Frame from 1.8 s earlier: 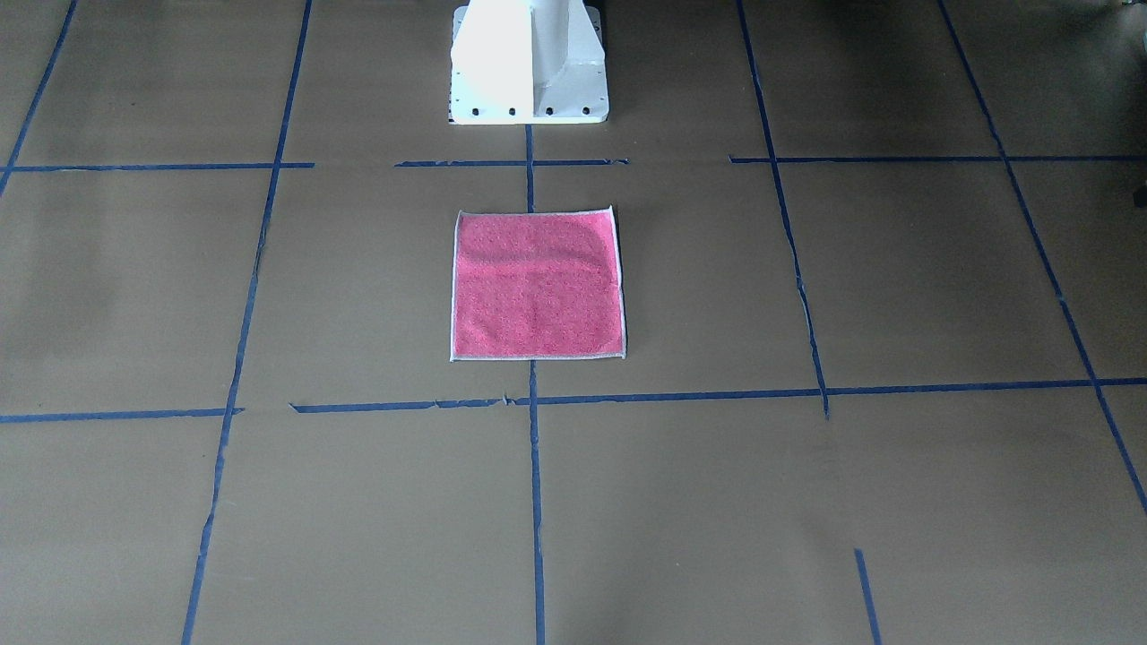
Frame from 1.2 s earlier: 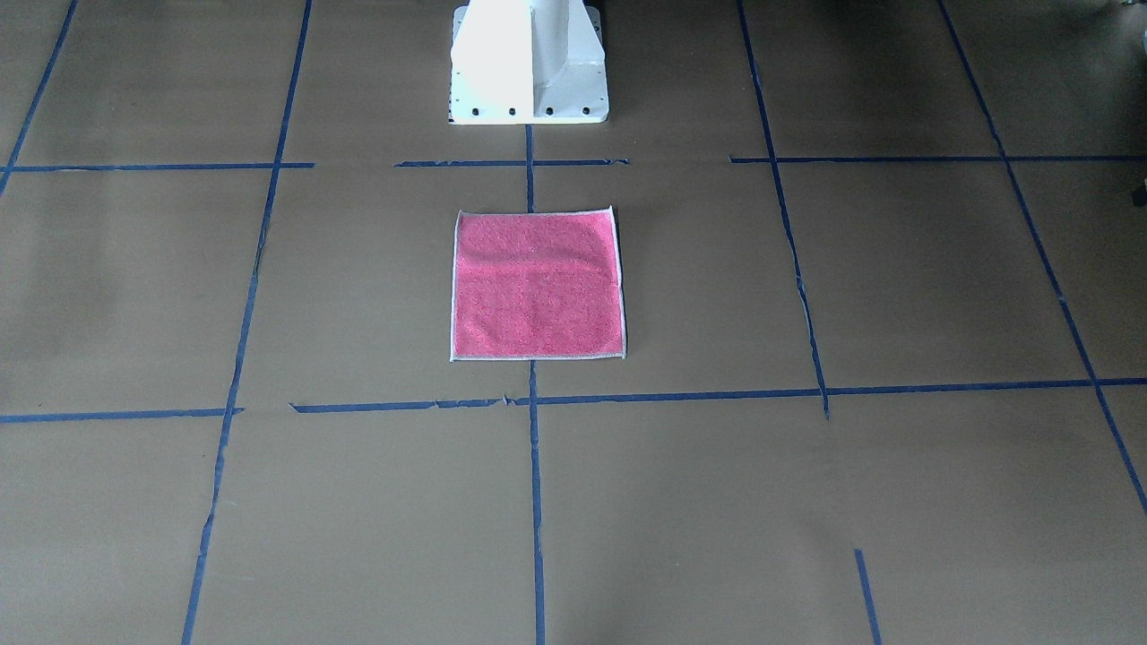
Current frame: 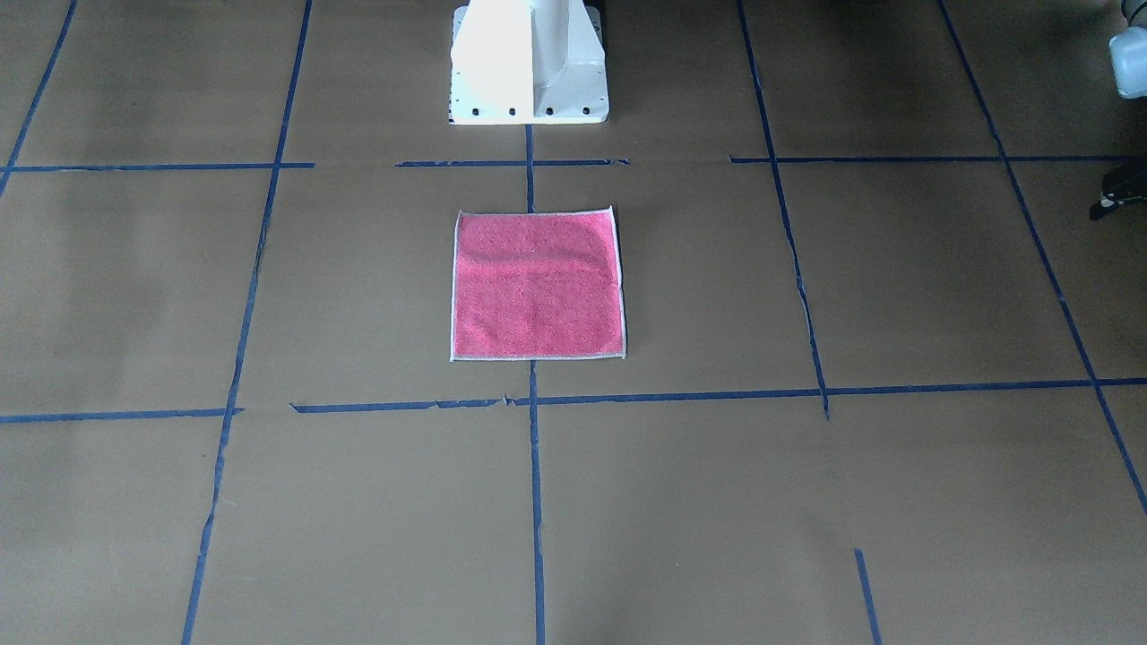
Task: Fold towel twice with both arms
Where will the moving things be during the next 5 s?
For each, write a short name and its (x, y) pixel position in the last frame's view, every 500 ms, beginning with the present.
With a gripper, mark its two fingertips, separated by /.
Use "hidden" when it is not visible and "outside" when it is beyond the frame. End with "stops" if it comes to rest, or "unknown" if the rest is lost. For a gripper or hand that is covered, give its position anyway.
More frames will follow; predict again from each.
robot's left gripper: outside/(1092, 216) (1092, 252)/(1030, 233) (982, 253)/(923, 242) (852, 248)/(793, 244) (785, 236)/(727, 235) (770, 237)/(712, 239) (769, 236)/(711, 238) (768, 234)/(710, 236) (763, 232)/(706, 235) (709, 212)/(655, 220) (651, 197)/(599, 207)
robot's right gripper: outside (113, 196)/(42, 218) (288, 195)/(225, 206) (441, 195)/(384, 193) (488, 204)/(435, 196) (492, 222)/(445, 209) (488, 225)/(447, 213) (480, 225)/(457, 218) (470, 219)/(470, 219) stops

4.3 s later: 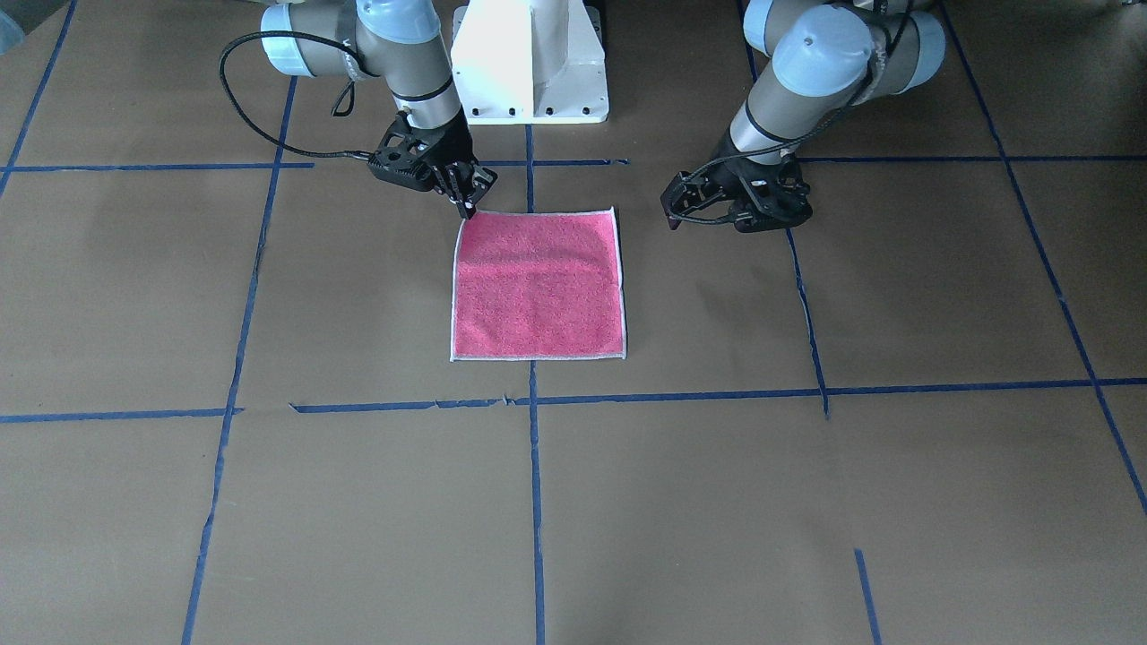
pink and grey towel: (538, 285) (538, 285) (538, 285) (538, 285) (534, 281) (523, 268) (519, 266) (518, 277) (517, 292) (516, 306) (516, 308)
robot's left gripper: (731, 219)/(676, 225) (669, 198)/(616, 208) (634, 205)/(584, 215) (617, 217)/(600, 221) (604, 214)/(604, 214) (597, 206)/(596, 206) (590, 206)/(590, 206) (587, 234)/(586, 234) (597, 270)/(596, 270) (595, 289)/(594, 289) (596, 309)/(595, 310)
robot's right gripper: (471, 215)/(471, 215) (469, 214)/(469, 214) (469, 214)/(468, 214) (469, 214)/(468, 214) (467, 212)/(466, 212) (449, 191)/(449, 191) (450, 187)/(450, 187) (441, 226)/(440, 226) (441, 261)/(441, 261) (448, 298)/(447, 298) (444, 306)/(444, 306)

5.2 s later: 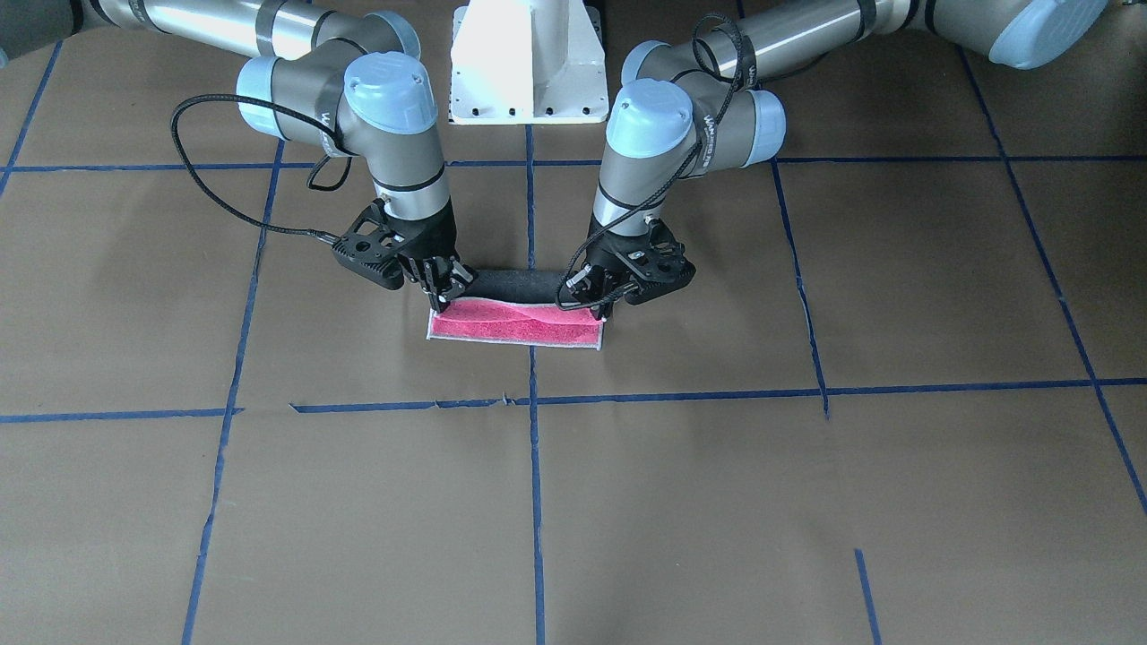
pink and grey towel: (516, 308) (517, 310) (518, 312) (518, 312) (518, 312) (520, 311) (522, 311) (523, 310) (521, 310) (505, 312) (482, 315)
robot's left gripper: (599, 314)/(596, 315) (621, 326)/(586, 339) (623, 323)/(580, 338) (619, 280)/(576, 299) (616, 267)/(576, 288) (620, 268)/(583, 288) (618, 268)/(585, 286) (601, 277)/(597, 279) (593, 269)/(593, 269) (551, 263)/(550, 264) (480, 271)/(479, 272)
robot's right gripper: (443, 307)/(442, 307) (448, 318)/(425, 306) (456, 298)/(404, 274) (413, 281)/(359, 259) (396, 276)/(341, 255) (397, 275)/(342, 254) (401, 274)/(346, 254) (402, 271)/(346, 251) (397, 271)/(342, 251) (299, 283)/(242, 261) (200, 275)/(141, 256)

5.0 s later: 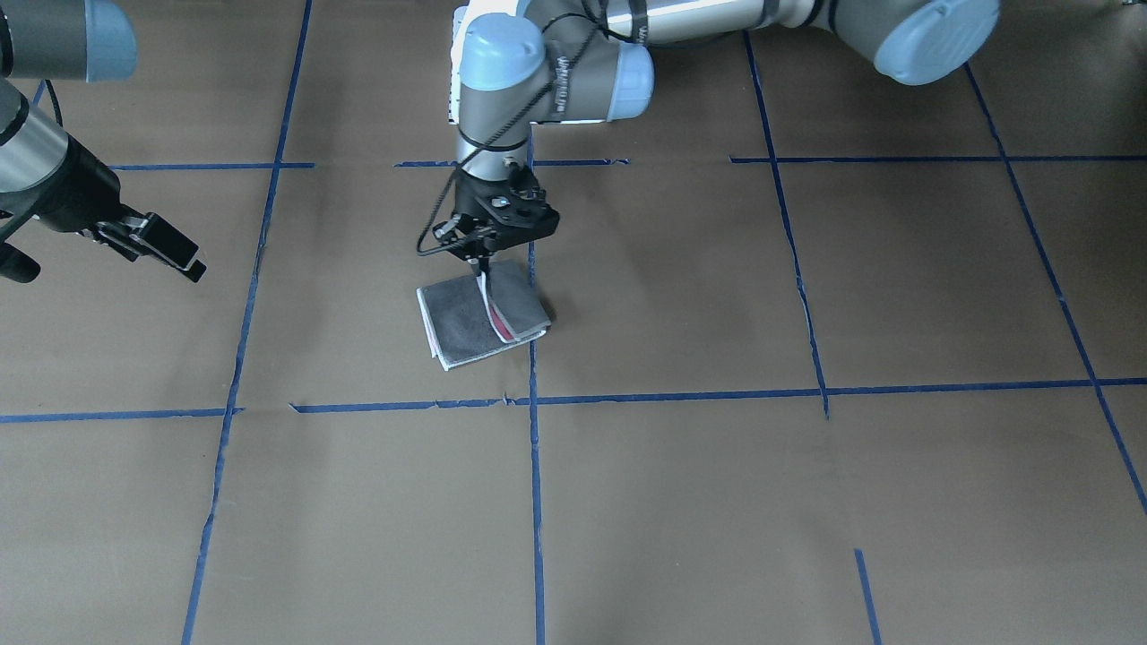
pink and grey towel: (482, 315) (465, 325) (456, 332) (451, 338) stops
robot's left gripper: (480, 271)/(479, 272) (445, 278)/(444, 278) (425, 293)/(424, 293) (406, 332)/(401, 333) (414, 338)/(363, 346) (442, 321)/(371, 329) (600, 290)/(531, 288) (813, 264)/(746, 250) (1043, 254)/(971, 231) outside/(1138, 194) outside
robot's right gripper: (200, 275)/(141, 256) (188, 269)/(130, 251) (185, 258)/(127, 241) (182, 256)/(124, 238) (179, 255)/(121, 237) (169, 253)/(111, 236) (152, 250)/(90, 239) (67, 240)/outside outside outside outside

